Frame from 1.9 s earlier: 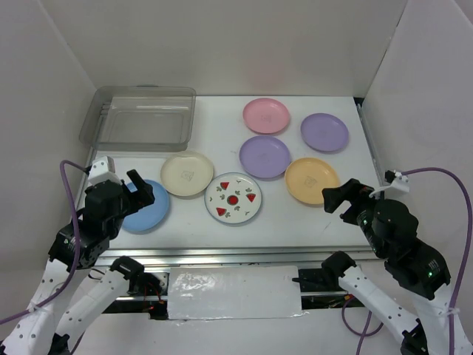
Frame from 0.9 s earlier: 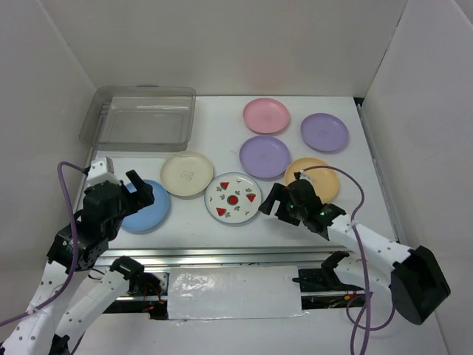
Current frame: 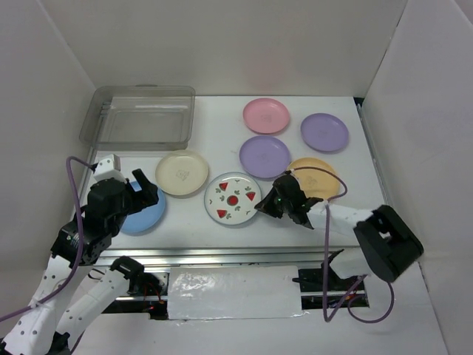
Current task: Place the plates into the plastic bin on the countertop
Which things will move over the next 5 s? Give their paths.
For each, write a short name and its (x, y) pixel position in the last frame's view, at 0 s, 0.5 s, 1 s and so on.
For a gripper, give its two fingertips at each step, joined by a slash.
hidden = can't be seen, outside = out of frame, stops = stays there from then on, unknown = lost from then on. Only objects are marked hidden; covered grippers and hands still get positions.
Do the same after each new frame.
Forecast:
watermelon pattern plate: (233, 199) (234, 201) (235, 204) (235, 205) (202, 151) (164, 114) (160, 115) (160, 120) stops
robot's left gripper: (130, 194)/(156, 185) (171, 190)/(193, 189) (201, 195)/(214, 195) (210, 194)/(210, 194) (180, 156)/(180, 156) (140, 118)/(141, 117) (142, 121)/(143, 118) (134, 117)/(144, 98) (123, 151)/(139, 131) (132, 181)/(152, 165) (142, 168)/(161, 159)
robot's right gripper: (257, 207)/(257, 207) (272, 202)/(272, 202) (266, 208)/(266, 208) (256, 202)/(270, 207) (272, 190)/(286, 198) (266, 198)/(279, 202) (257, 202)/(270, 204) (252, 204)/(265, 204) (241, 199)/(258, 201) (223, 200)/(241, 204) (233, 198)/(249, 201)

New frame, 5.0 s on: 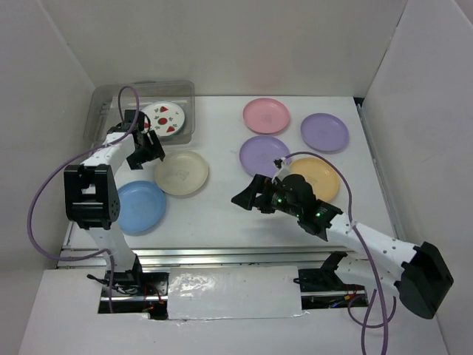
cream plate: (182, 173) (185, 172) (204, 168) (208, 123) (172, 110) (162, 113) (159, 117) stops
purple plate: (265, 157) (265, 157) (265, 157) (265, 157) (265, 157) (265, 157) (265, 157) (265, 157) (265, 157) (264, 158) (245, 112)
robot's left gripper: (142, 168)/(161, 160) (155, 176)/(165, 172) (176, 168)/(176, 168) (184, 127)/(184, 127) (138, 108)/(138, 108) (140, 120)/(140, 120) (131, 124)/(147, 110) (204, 127)/(226, 118) (231, 167)/(251, 162) (244, 161)/(244, 161) (222, 128)/(222, 128)
robot's right gripper: (233, 198)/(249, 201) (242, 197)/(257, 199) (250, 199)/(266, 201) (259, 193)/(275, 196) (260, 194)/(276, 197) (259, 196)/(275, 199) (257, 197)/(274, 198) (282, 179)/(299, 186) (292, 182)/(309, 189) stops

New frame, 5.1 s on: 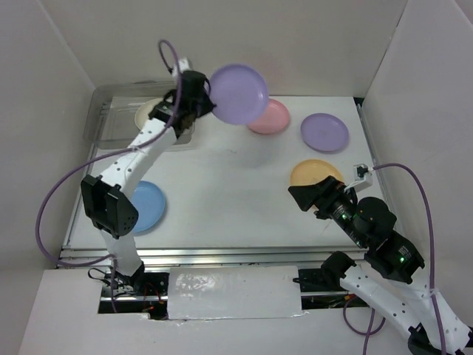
purple plate: (238, 95) (165, 93) (159, 110) (160, 115) stops
blue plate: (137, 207) (137, 207) (137, 207) (137, 207) (137, 207) (138, 207) (145, 207) (188, 185) (191, 187) (183, 145) (168, 106)
robot's left gripper: (208, 103)/(208, 103) (141, 110)/(141, 110) (138, 119)/(146, 110) (116, 106)/(133, 88) (104, 168)/(125, 151) (101, 187)/(124, 171) (103, 192)/(126, 176) (142, 184)/(163, 175) (170, 182)/(170, 182) (159, 145)/(160, 144) (150, 115)/(151, 114)
robot's right gripper: (290, 186)/(307, 192) (282, 189)/(299, 193) (278, 189)/(295, 192) (250, 182)/(268, 186) (167, 195)/(187, 196) (153, 205)/(171, 206) (165, 208)/(165, 208) (219, 188)/(219, 188) (220, 193)/(220, 193) (247, 182)/(266, 191) (254, 194)/(272, 198)

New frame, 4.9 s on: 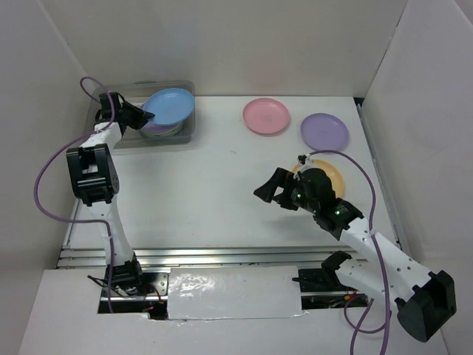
blue plate: (169, 106) (163, 104) (159, 113) stops
orange plate: (317, 183) (317, 183) (317, 183) (317, 183) (317, 183) (317, 183) (293, 179) (257, 180) (239, 173) (180, 117) (158, 107)
robot's left gripper: (152, 115)/(152, 115) (146, 114)/(146, 113) (131, 121)/(141, 104) (120, 112)/(134, 93) (171, 159)/(193, 151) (163, 167)/(188, 163) (169, 174)/(191, 169) (213, 180)/(227, 176) (223, 172)/(224, 172) (149, 105)/(150, 104) (134, 117)/(139, 110)
robot's right gripper: (255, 191)/(273, 197) (250, 199)/(267, 201) (246, 202)/(263, 203) (288, 177)/(306, 192) (335, 186)/(344, 209) (332, 191)/(339, 202) (321, 193)/(321, 193) (279, 186)/(279, 186) (265, 180)/(282, 188) (285, 181)/(300, 192) (280, 180)/(295, 188)

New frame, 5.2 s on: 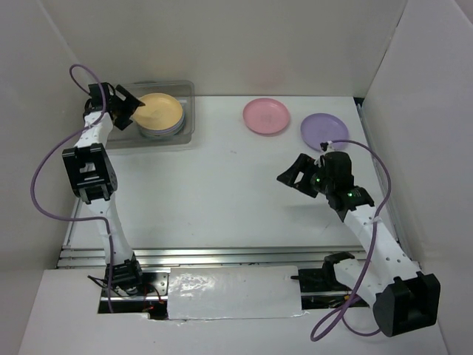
purple plate: (324, 132) (324, 132) (325, 132) (325, 132) (320, 131) (291, 126) (236, 133) (216, 126) (165, 109) (155, 109) (157, 110)
robot's left gripper: (132, 120)/(143, 104) (118, 110)/(133, 91) (132, 169)/(153, 157) (133, 164)/(155, 155) (133, 164)/(155, 154) (164, 154)/(181, 146) (202, 148)/(218, 142) (200, 137)/(201, 137) (140, 113)/(141, 113) (131, 119)/(143, 103) (117, 131)/(134, 114)
robot's right gripper: (278, 177)/(293, 185) (309, 150)/(321, 165) (331, 129)/(342, 148) (334, 138)/(343, 156) (335, 148)/(337, 151) (320, 145)/(320, 145) (262, 149)/(262, 149) (249, 145)/(268, 155) (268, 158)/(284, 169) (264, 156)/(280, 167) (282, 124)/(294, 138)

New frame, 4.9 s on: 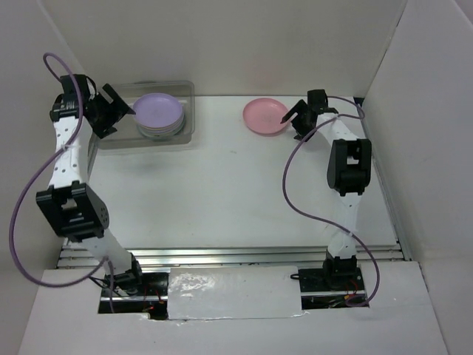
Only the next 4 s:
pink plate: (266, 116) (266, 116) (268, 128) (243, 147) (219, 143) (188, 118) (150, 96) (156, 109) (156, 109)
robot's left gripper: (117, 129)/(134, 112) (128, 150)/(148, 137) (146, 151)/(167, 142) (198, 153)/(217, 149) (209, 150)/(209, 150) (145, 113)/(145, 113) (131, 110)/(138, 98) (107, 107)/(122, 88) (97, 178)/(124, 165)
robot's right gripper: (281, 124)/(294, 137) (283, 121)/(290, 129) (285, 138)/(285, 138) (267, 157)/(267, 157) (256, 162)/(261, 163) (270, 170)/(288, 180) (262, 174)/(280, 182) (268, 163)/(288, 170) (326, 161)/(352, 166)

